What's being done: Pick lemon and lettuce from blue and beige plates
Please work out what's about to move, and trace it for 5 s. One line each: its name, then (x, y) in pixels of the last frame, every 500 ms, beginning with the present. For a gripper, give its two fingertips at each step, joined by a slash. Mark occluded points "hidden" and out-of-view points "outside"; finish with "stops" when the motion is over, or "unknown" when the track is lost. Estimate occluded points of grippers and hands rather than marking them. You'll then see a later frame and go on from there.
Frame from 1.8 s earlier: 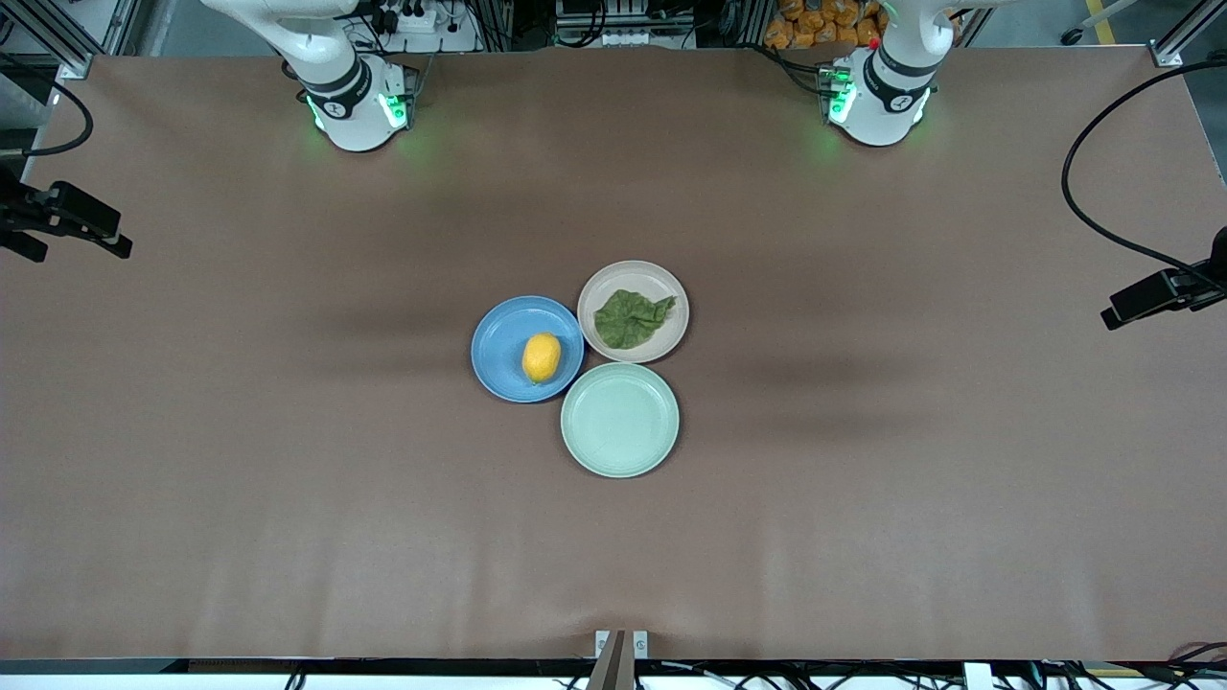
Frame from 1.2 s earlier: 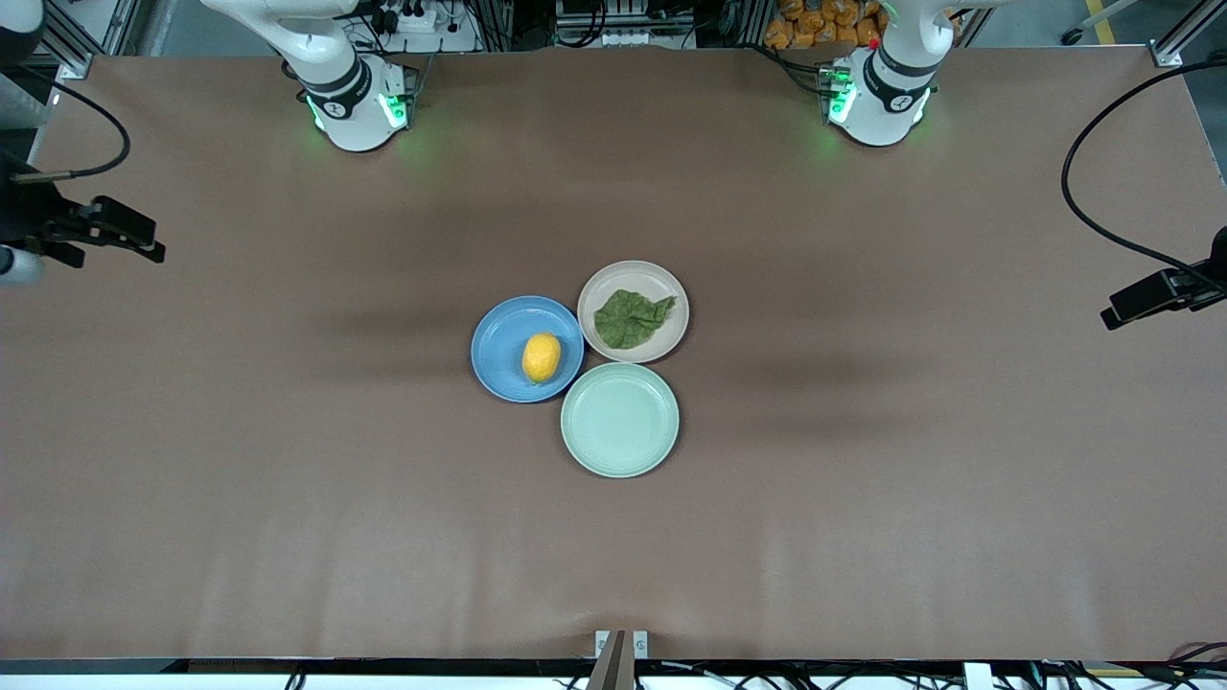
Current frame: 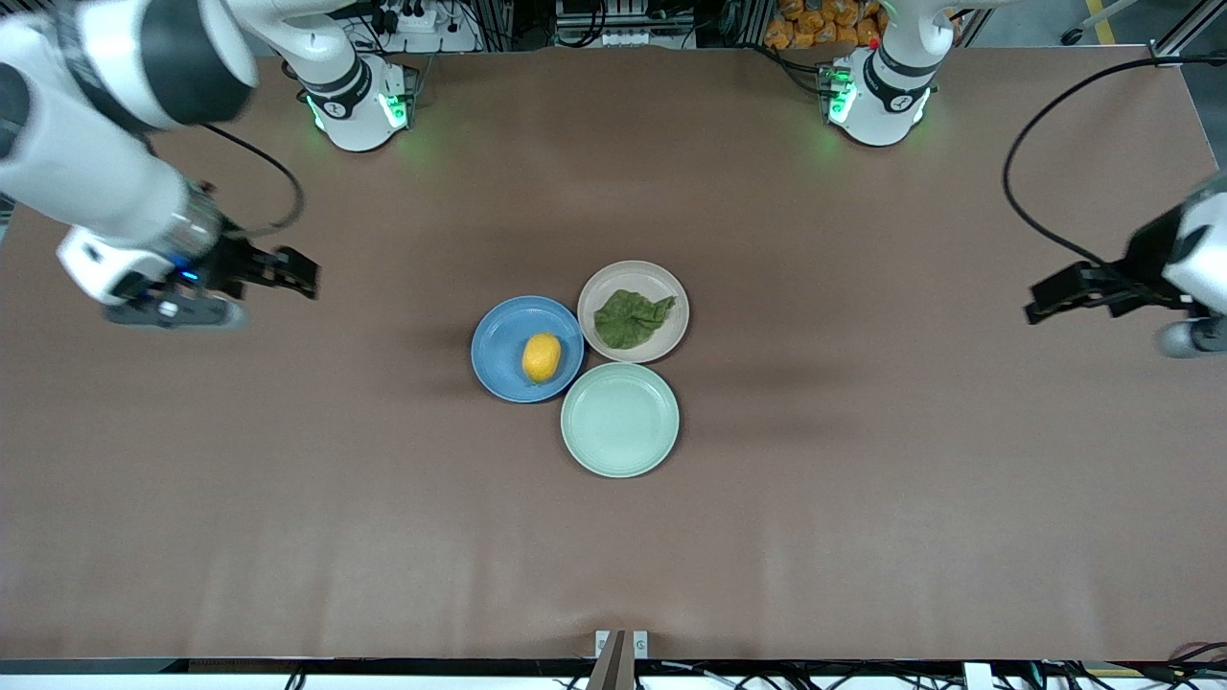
yellow lemon: (541, 357) (541, 357) (541, 357) (541, 357) (541, 357) (541, 357) (486, 352) (393, 346) (279, 357) (287, 376) (296, 380)
green lettuce leaf: (631, 318) (631, 318) (631, 318) (631, 318) (631, 318) (631, 318) (631, 318) (631, 318) (626, 318) (633, 324) (728, 352)
robot's left gripper: (1035, 318)/(1110, 309) (862, 306)/(932, 307) (713, 307)/(773, 317) (641, 329)/(694, 338) (628, 329)/(677, 335) (611, 313)/(659, 315) (615, 316)/(663, 318) (618, 318)/(663, 319) (631, 319)/(646, 319) (642, 321)/(643, 321) (702, 328)/(703, 328)
robot's right gripper: (239, 291)/(307, 290) (350, 319)/(412, 325) (437, 338)/(491, 350) (491, 349)/(540, 365) (516, 348)/(562, 364) (525, 354)/(556, 363) (503, 355)/(535, 366) (379, 338)/(416, 346) (251, 354)/(288, 353) (271, 377)/(304, 374) (267, 384)/(310, 381)

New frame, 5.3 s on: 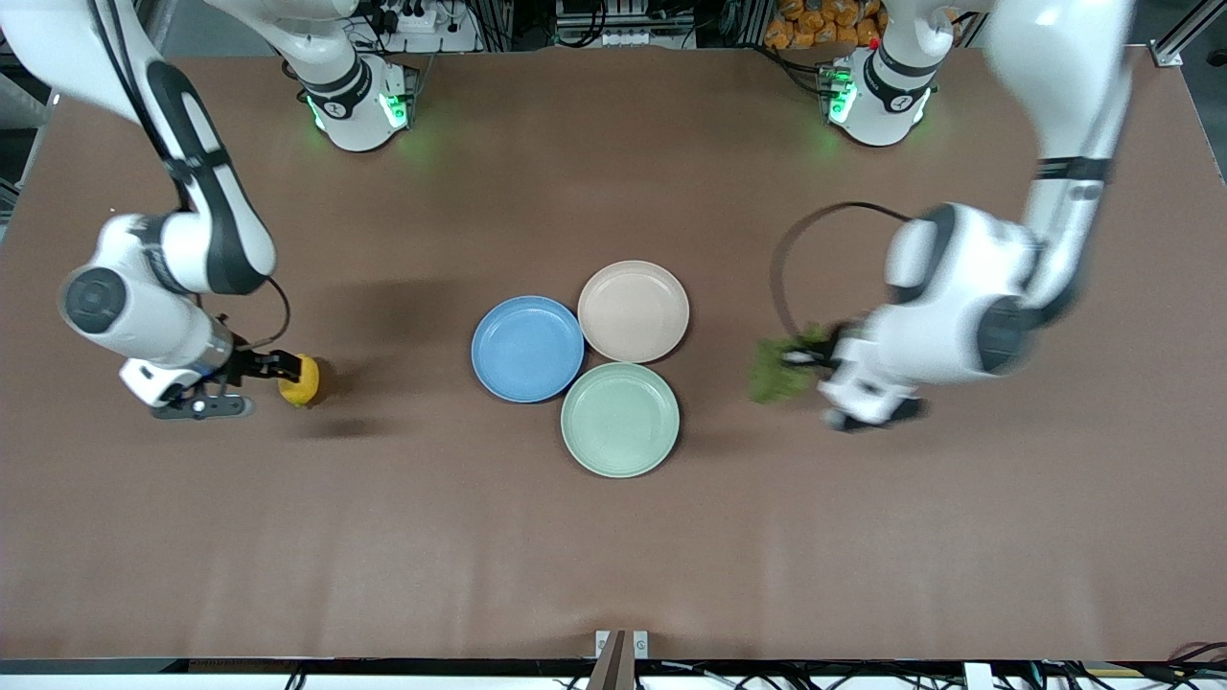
green lettuce leaf: (786, 368) (922, 384) (911, 390) (896, 395) stops
robot's left gripper: (795, 356)/(796, 356) (942, 373)/(943, 373) (929, 381)/(929, 381) (912, 384)/(914, 383) (902, 391)/(936, 383) (946, 403)/(999, 393) (1011, 377)/(1075, 368) (1065, 342)/(1140, 332) (1093, 308)/(1173, 296) (1108, 297)/(1190, 283) (1125, 282)/(1211, 267)
robot's right gripper: (238, 380)/(292, 376) (144, 329)/(215, 325) (55, 308)/(134, 307) (35, 298)/(118, 298) (55, 285)/(139, 280) (77, 282)/(159, 277) (80, 278)/(160, 273) (67, 256)/(150, 252) (54, 239)/(138, 235) (57, 237)/(140, 234) (77, 240)/(157, 236)

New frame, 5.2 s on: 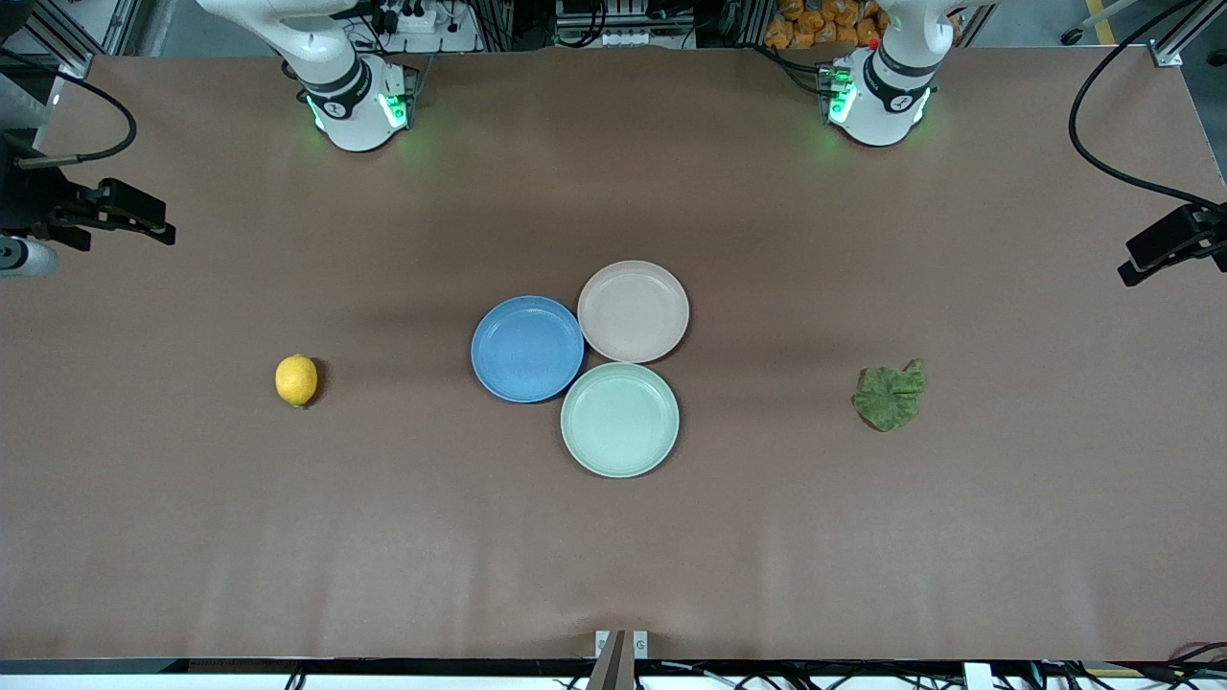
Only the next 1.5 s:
robot's left gripper: (1127, 279)/(1213, 264) (1135, 272)/(1222, 256) (1142, 256)/outside (1124, 254)/(1210, 238)

